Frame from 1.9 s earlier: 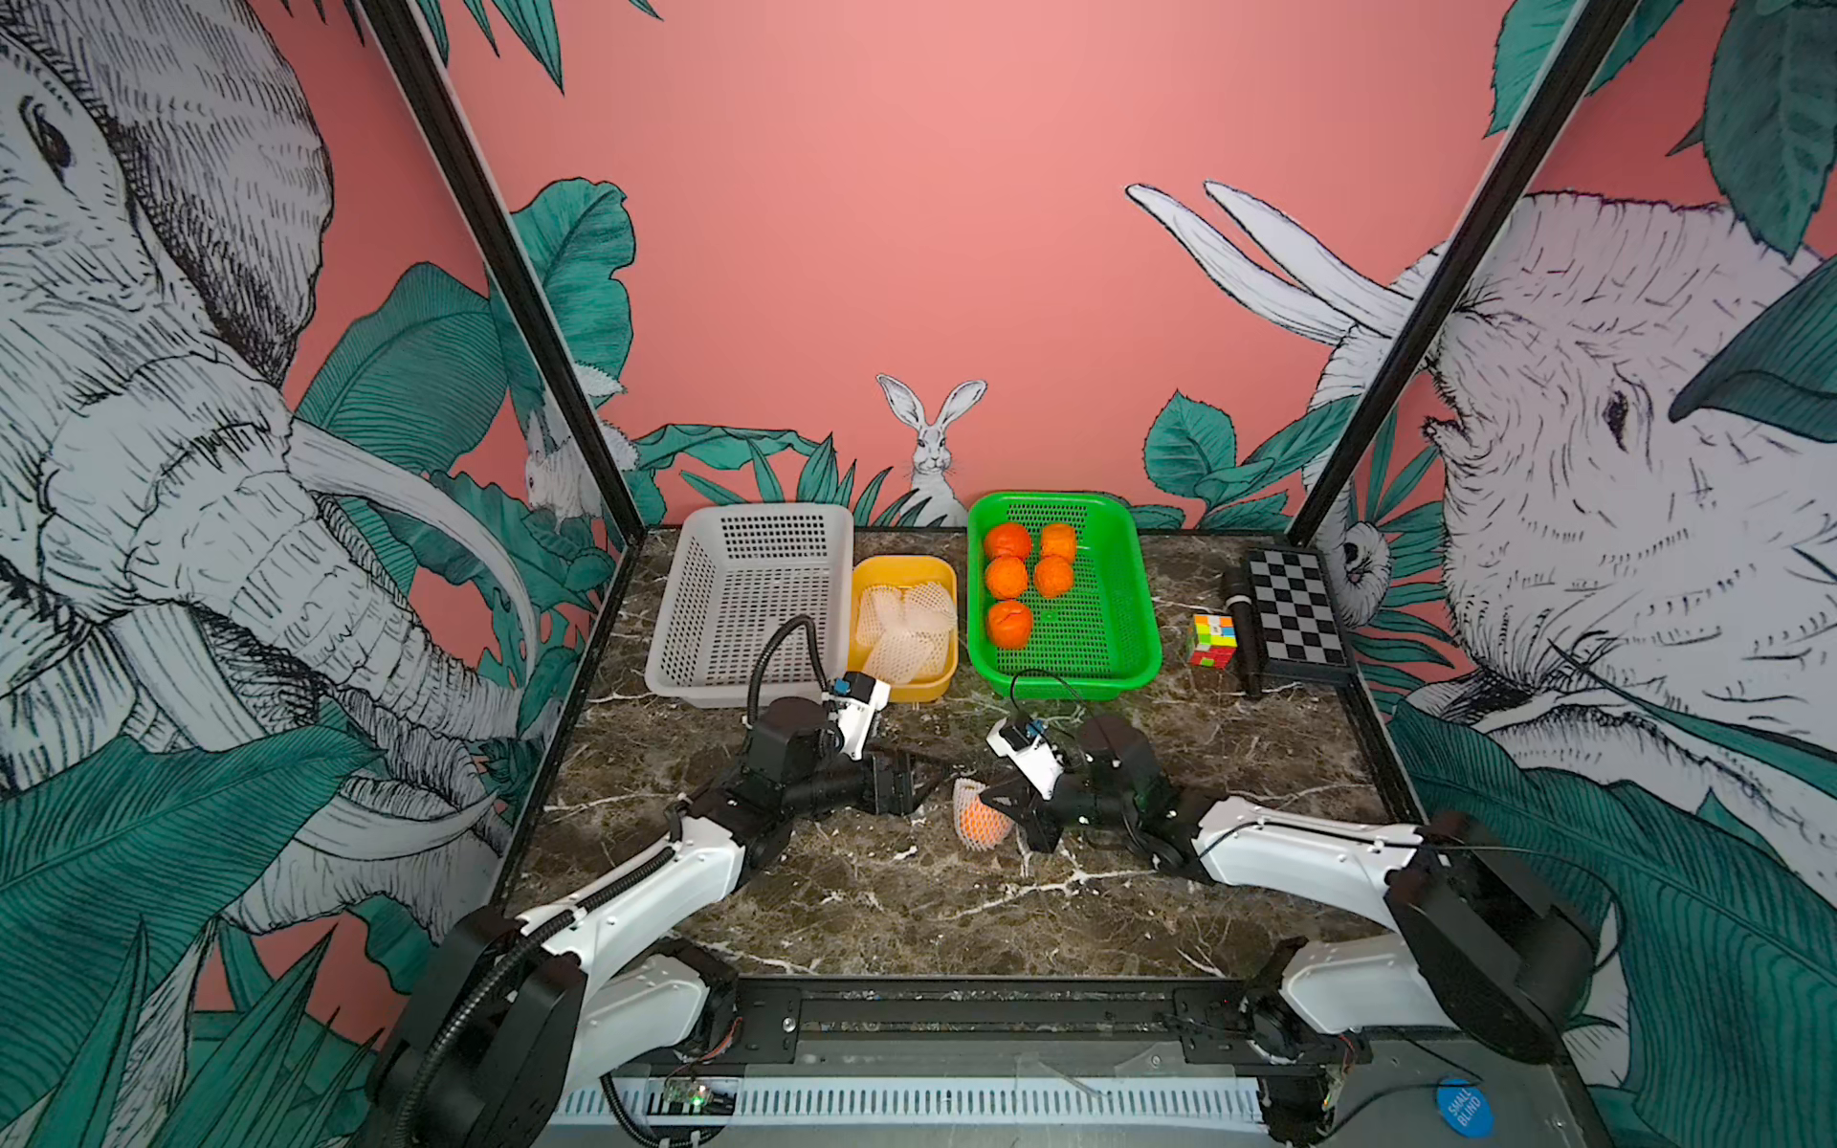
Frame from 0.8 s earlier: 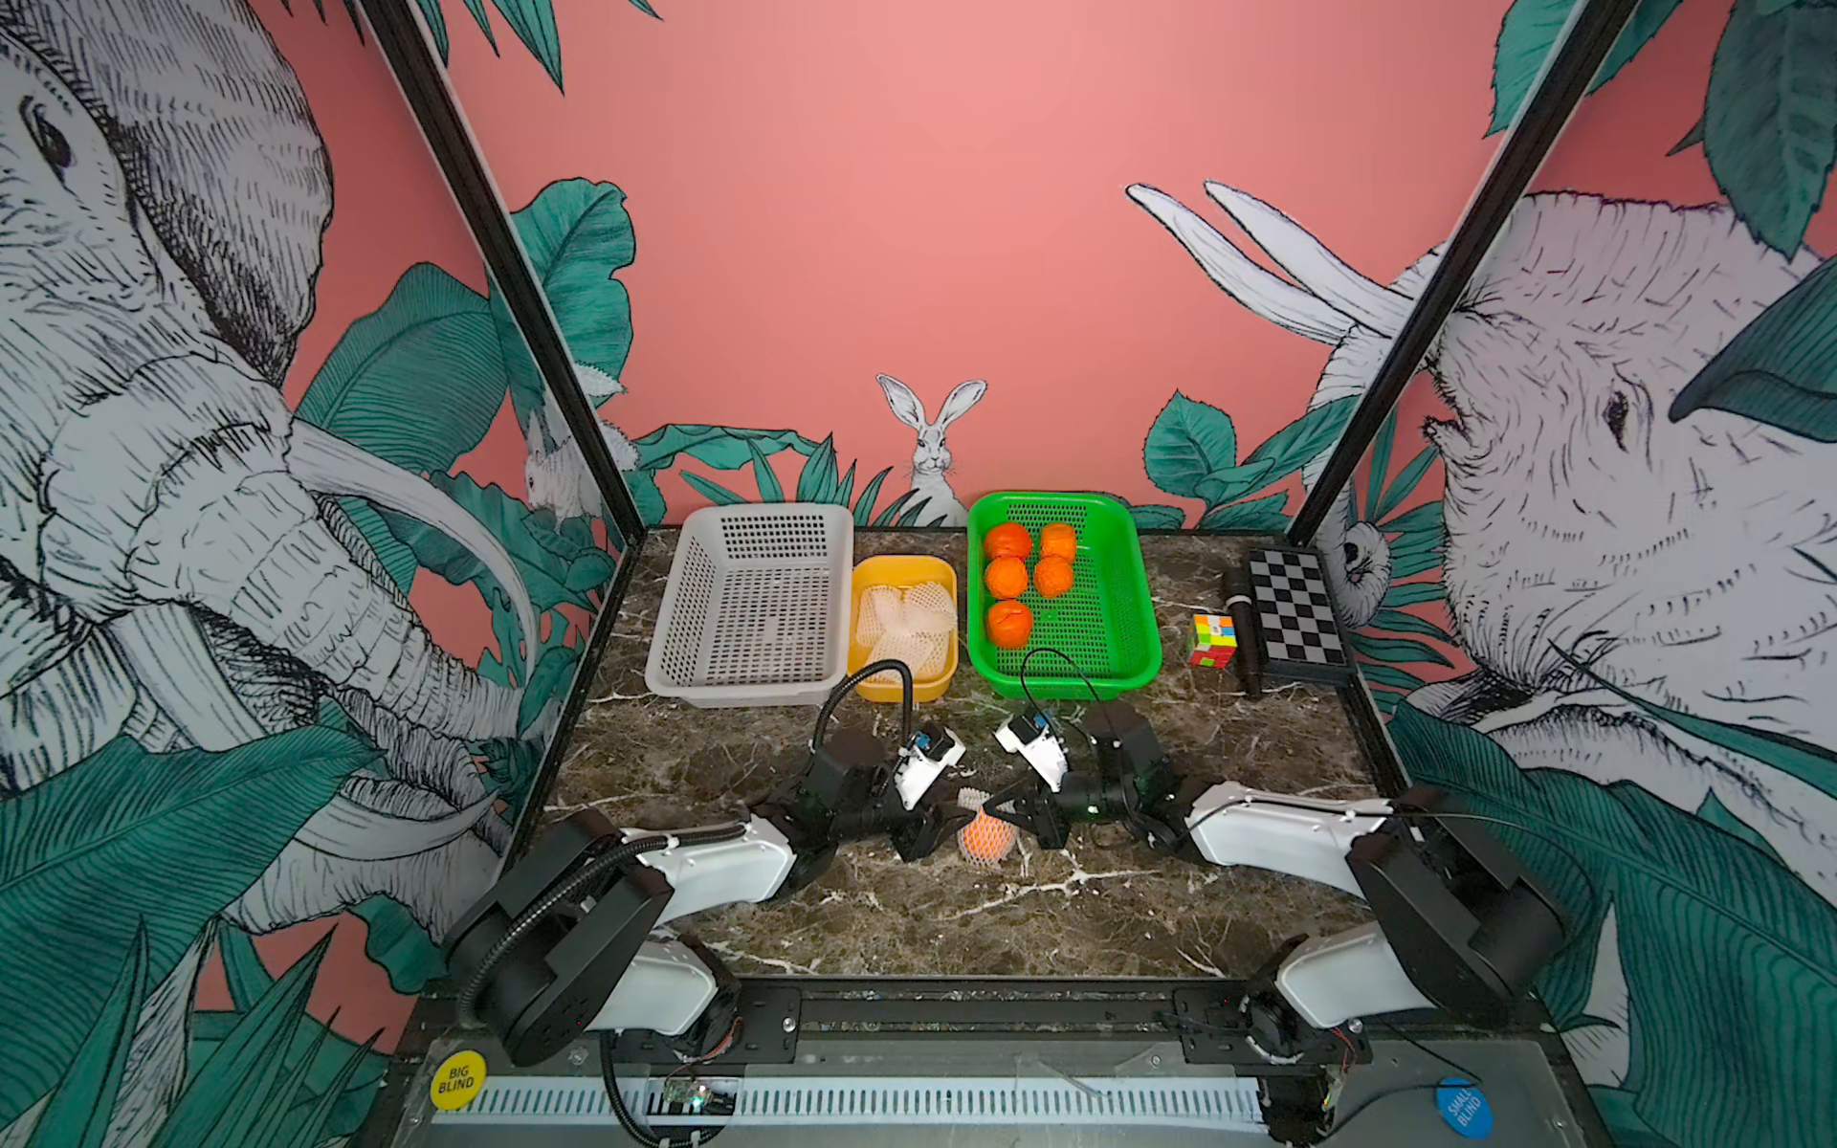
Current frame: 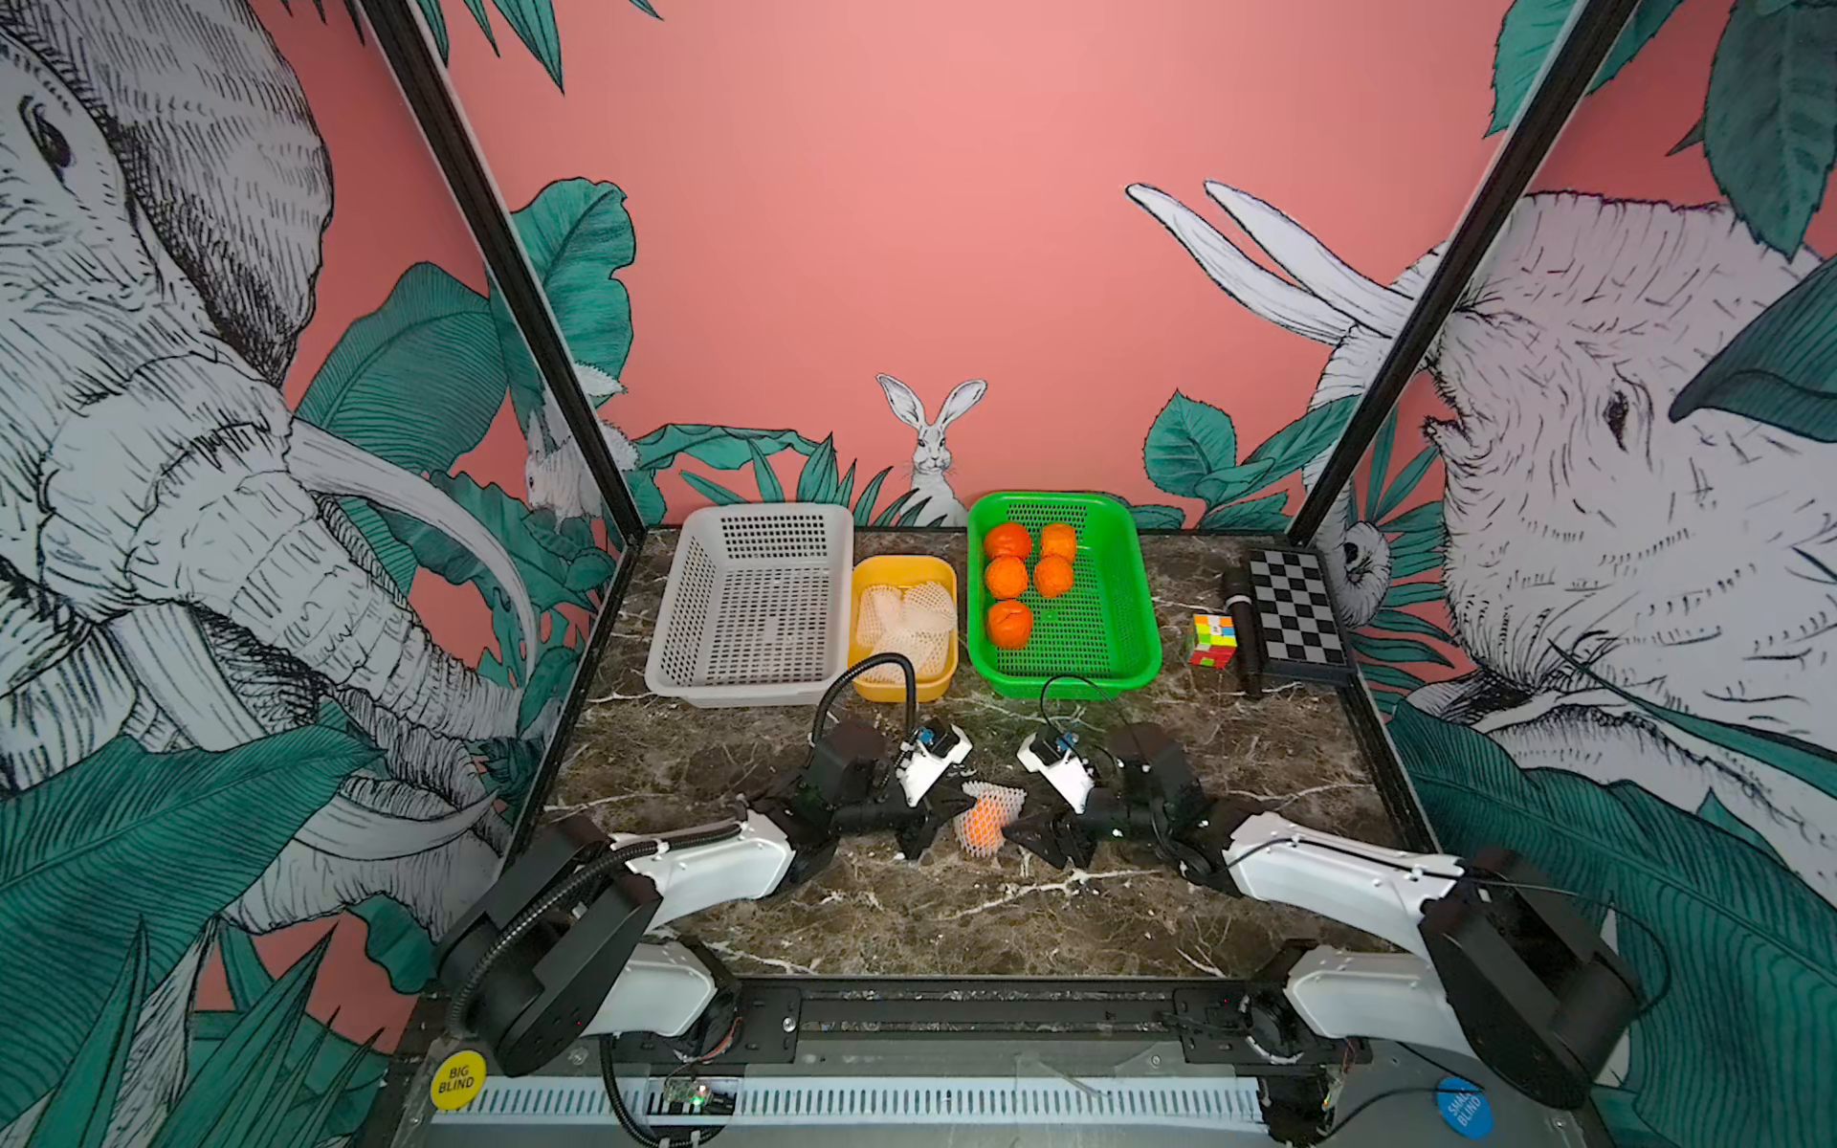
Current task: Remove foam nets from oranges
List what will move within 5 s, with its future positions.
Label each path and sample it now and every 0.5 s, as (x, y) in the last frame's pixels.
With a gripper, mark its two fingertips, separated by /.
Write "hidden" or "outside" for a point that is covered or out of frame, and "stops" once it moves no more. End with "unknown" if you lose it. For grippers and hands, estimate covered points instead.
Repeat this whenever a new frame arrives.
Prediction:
white foam net: (987, 818) (990, 802) (982, 809) (971, 780) (915, 689) (899, 660) stops
left gripper: (973, 786)/(970, 804) (970, 784)/(968, 798) (968, 789)/(965, 803) (951, 765)/(948, 777) (901, 673)/(898, 684) (885, 637)/(882, 649) (878, 621)/(875, 632) (889, 611)/(884, 623) (893, 593)/(889, 606) (893, 574)/(890, 588) (901, 606)/(898, 626)
right gripper: (1007, 821)/(1005, 835) (1007, 791)/(1010, 806) (989, 795)/(992, 806) (990, 776)/(993, 788) (992, 744)/(996, 759) (989, 721)/(994, 735) (960, 683)/(966, 695) (911, 642)/(917, 654) (892, 639)/(899, 651) (884, 646)/(893, 657) (881, 629)/(890, 640)

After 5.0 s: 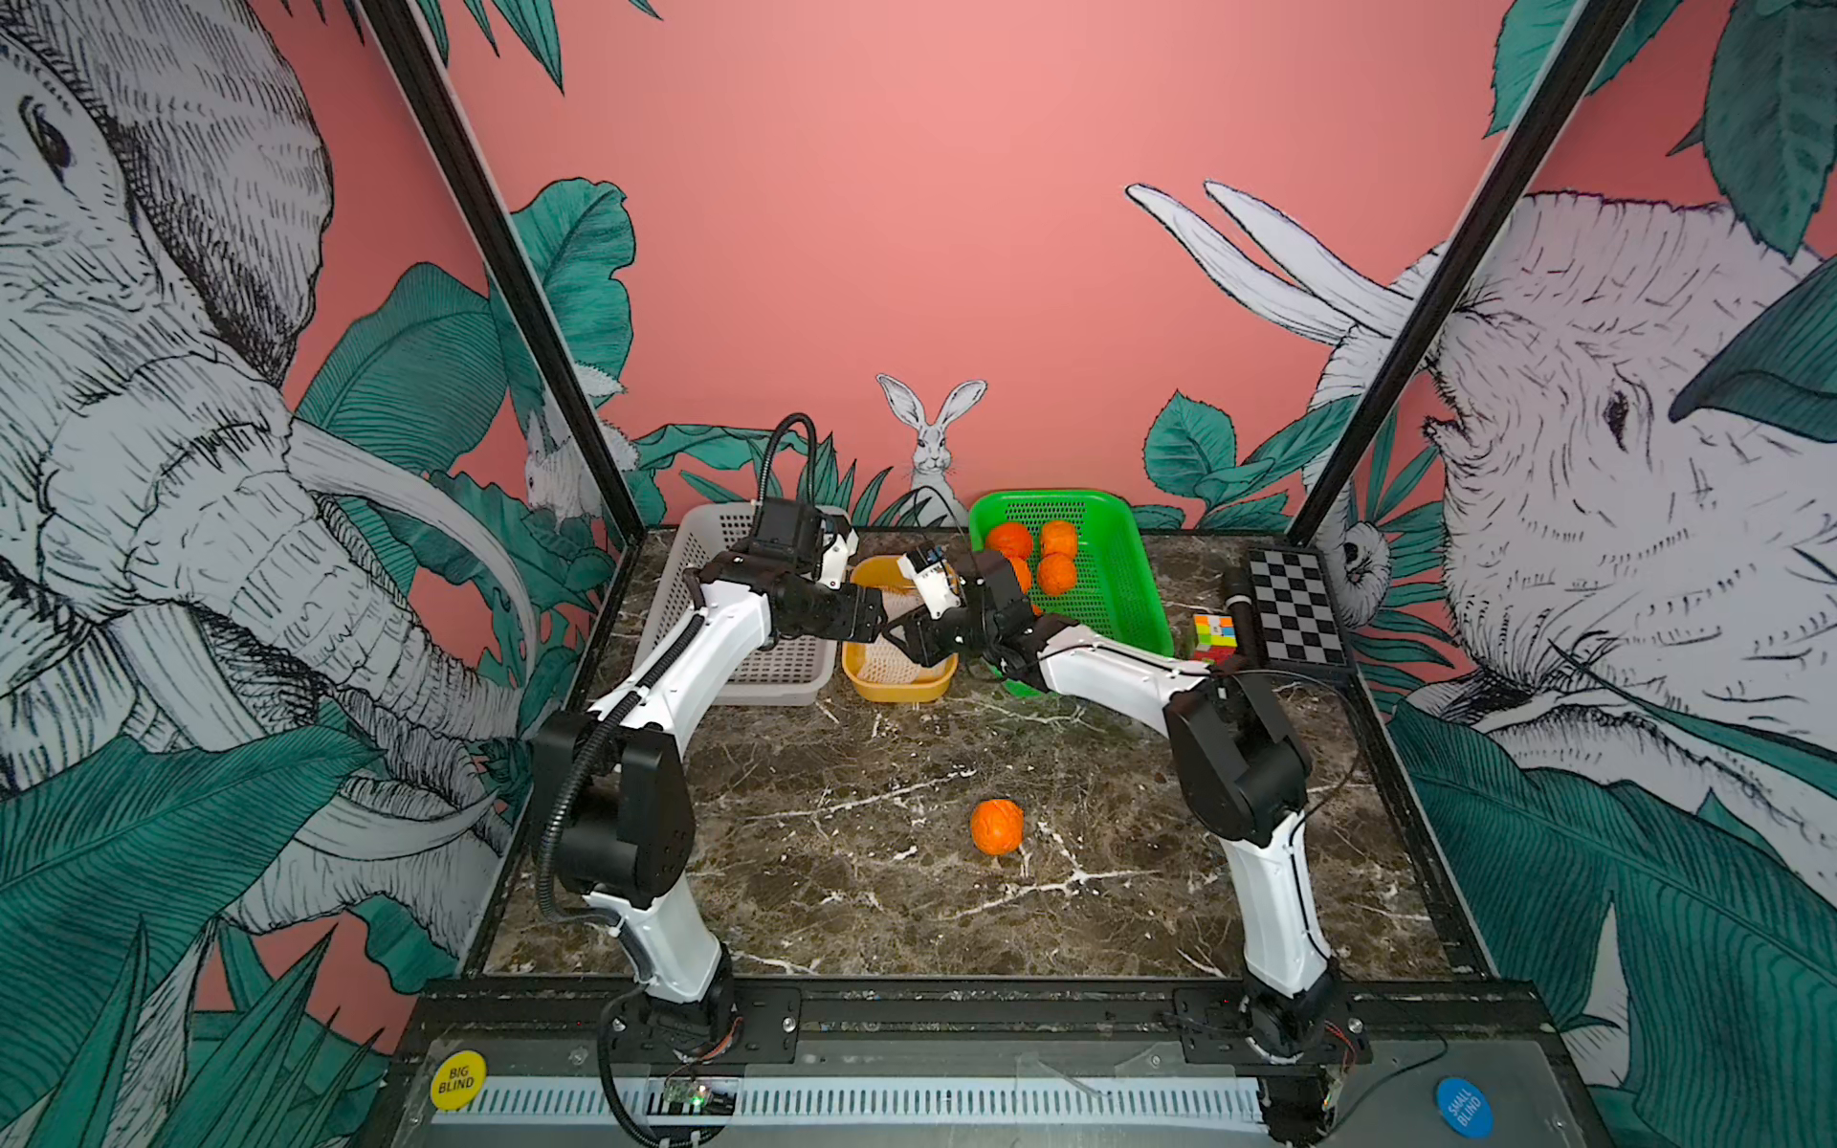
orange: (996, 827) (996, 827) (996, 827) (995, 824) (1019, 767) (1074, 652) (1073, 603) stops
left gripper: (901, 606)/(898, 626) (896, 611)/(893, 629) (892, 688)/(889, 702) (890, 735)/(887, 746) (886, 734)/(883, 746) (876, 732)/(873, 746) (866, 732)/(863, 746) (843, 732)/(840, 751) (804, 736)/(801, 752) (809, 721)/(804, 734) (798, 702)/(795, 713)
right gripper: (881, 629)/(890, 640) (904, 640)/(913, 651) (958, 744)/(970, 784) (984, 803)/(999, 855) (1002, 746)/(1015, 790) (1059, 635)/(1067, 675) (1061, 589)/(1068, 626) (1058, 593)/(1067, 633) (1114, 732)/(1123, 761) (1144, 734)/(1151, 764) (1165, 707)/(1167, 738)

